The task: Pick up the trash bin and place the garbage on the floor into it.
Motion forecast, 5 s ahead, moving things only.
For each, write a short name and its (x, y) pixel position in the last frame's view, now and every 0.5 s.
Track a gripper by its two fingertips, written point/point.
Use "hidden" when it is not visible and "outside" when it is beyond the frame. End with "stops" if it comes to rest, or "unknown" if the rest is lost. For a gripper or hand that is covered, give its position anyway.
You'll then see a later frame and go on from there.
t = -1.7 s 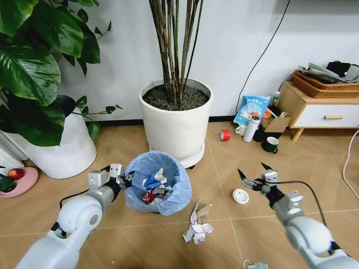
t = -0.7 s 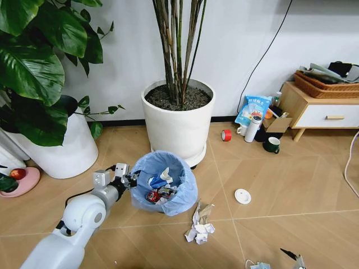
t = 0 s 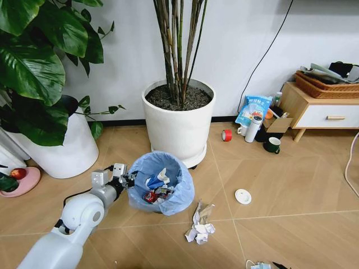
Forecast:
light blue face mask: (260, 267) (258, 265) (257, 258) (256, 234) (243, 174) (209, 142) (186, 147) (177, 149) (169, 155) (162, 168) (154, 181)
robot's right gripper: (272, 265)/outside (264, 265)/outside (256, 265)/outside (256, 234)/(256, 234) (240, 159)/(240, 159) (203, 140)/(203, 140) (185, 143)/(185, 143) (177, 146)/(177, 146) (168, 150)/(168, 150) (164, 152)/(159, 157) (169, 147)/(156, 160)

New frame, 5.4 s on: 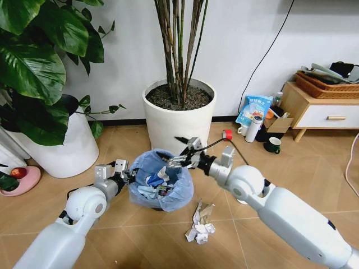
trash bin with blue liner: (161, 180) (159, 179) (158, 177) (157, 177) (158, 177) (159, 176) (159, 176) (157, 177) (156, 181) (165, 187) (168, 188)
light blue face mask: (148, 192) (147, 191) (145, 190) (144, 189) (145, 189) (146, 189) (145, 188) (143, 189) (142, 193) (151, 198) (155, 198)
crumpled white and brown paper: (200, 224) (200, 224) (200, 224) (200, 223) (199, 223) (198, 222) (201, 218) (213, 191) (218, 152) (188, 143) (175, 158)
robot's left gripper: (137, 169)/(137, 169) (133, 169)/(133, 169) (132, 167)/(133, 167) (134, 167)/(134, 167) (135, 167)/(135, 167) (135, 165)/(135, 165) (135, 165)/(135, 166) (133, 167)/(133, 167) (131, 170)/(132, 170) (142, 174)/(142, 174) (147, 174)/(147, 174)
robot's right gripper: (176, 137)/(161, 150) (216, 150)/(202, 161) (218, 190)/(204, 198) (207, 212)/(193, 221) (202, 217)/(189, 225) (198, 219)/(191, 223) (198, 219)/(198, 219) (209, 189)/(209, 189) (219, 138)/(219, 138) (186, 135)/(186, 135) (166, 161)/(166, 161)

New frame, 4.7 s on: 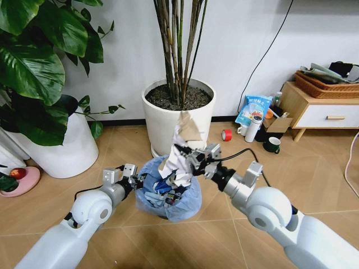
trash bin with blue liner: (168, 189) (168, 187) (167, 185) (165, 182) (164, 179) (164, 180) (164, 179) (164, 178) (164, 177) stops
light blue face mask: (155, 200) (154, 197) (154, 195) (152, 193) (151, 191) (151, 192) (151, 191) (152, 190) stops
crumpled white and brown paper: (181, 152) (170, 162) (168, 169) (176, 169) (179, 167) (176, 161) (175, 159) (171, 160) (165, 168) (159, 175) (157, 176)
robot's left gripper: (146, 175)/(146, 175) (147, 174)/(147, 174) (145, 172)/(145, 172) (144, 170)/(144, 170) (141, 168)/(142, 168) (142, 169)/(142, 169) (143, 168)/(143, 168) (141, 167)/(141, 167) stops
robot's right gripper: (177, 146)/(177, 146) (165, 166)/(162, 169) (168, 168)/(156, 181) (179, 166)/(163, 182) (185, 164)/(170, 180) (180, 157)/(167, 170) (174, 158)/(170, 164) (161, 166)/(161, 166) (163, 160)/(159, 171) (178, 157)/(169, 179) (205, 137)/(189, 150)

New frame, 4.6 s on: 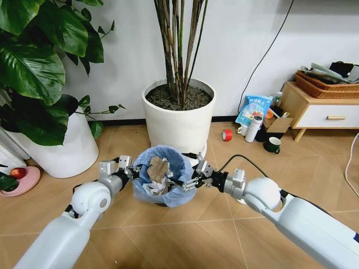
white plastic cup lid: (243, 196) (243, 196) (243, 196) (243, 196) (243, 196) (242, 196) (242, 195) (243, 195) (242, 172) (215, 140) (198, 145)
robot's right gripper: (181, 157)/(170, 179) (215, 137)/(197, 145) (246, 163)/(229, 164) (267, 192)/(251, 193) (265, 196)/(249, 196) (256, 198)/(241, 197) (251, 197)/(242, 197) (248, 197)/(246, 197) (249, 179)/(249, 179) (227, 135)/(227, 135) (173, 148)/(173, 148)

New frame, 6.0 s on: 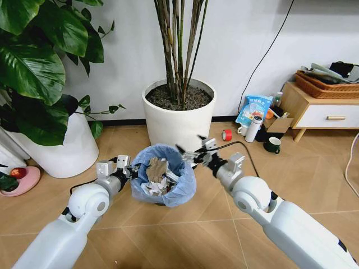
robot's right gripper: (194, 137)/(176, 146) (228, 136)/(207, 142) (248, 153)/(225, 156) (252, 155)/(228, 159) (252, 158)/(228, 162) (252, 161)/(227, 166) (252, 162)/(227, 167) (254, 162)/(229, 167) stops

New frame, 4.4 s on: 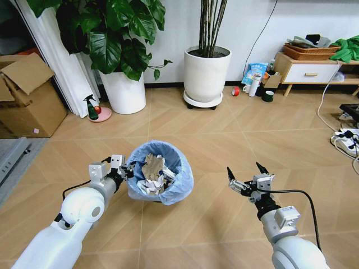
trash bin with blue liner: (160, 173) (161, 173) (162, 174) (161, 174) (160, 174) (150, 177) (138, 185) (133, 190) stops
light blue face mask: (147, 184) (148, 186) (148, 186) (148, 186) (147, 186) (137, 191) hidden hidden hidden hidden hidden
crumpled white and brown paper: (153, 175) (154, 175) (154, 176) (154, 176) (153, 176) (144, 179) (133, 186) (128, 189) stops
white plastic cup lid: (168, 173) (169, 174) (169, 174) (169, 174) (168, 174) (158, 177) (146, 183) (140, 186) stops
robot's left gripper: (135, 163)/(135, 163) (136, 164)/(136, 164) (136, 164)/(136, 164) (136, 165)/(136, 165) (135, 164)/(135, 164) (125, 169)/(126, 169) (109, 184)/(109, 184) (109, 187)/(109, 187) (105, 187)/(114, 184) (90, 179)/(110, 172) (80, 174)/(103, 167)
robot's right gripper: (254, 163)/(230, 168) (255, 165)/(230, 169) (254, 165)/(229, 170) (253, 166)/(229, 171) (253, 166)/(228, 171) (254, 164)/(230, 169) (256, 164)/(231, 168) (257, 164)/(232, 169) (259, 163)/(234, 168) (266, 158)/(240, 161) (282, 158)/(255, 158)

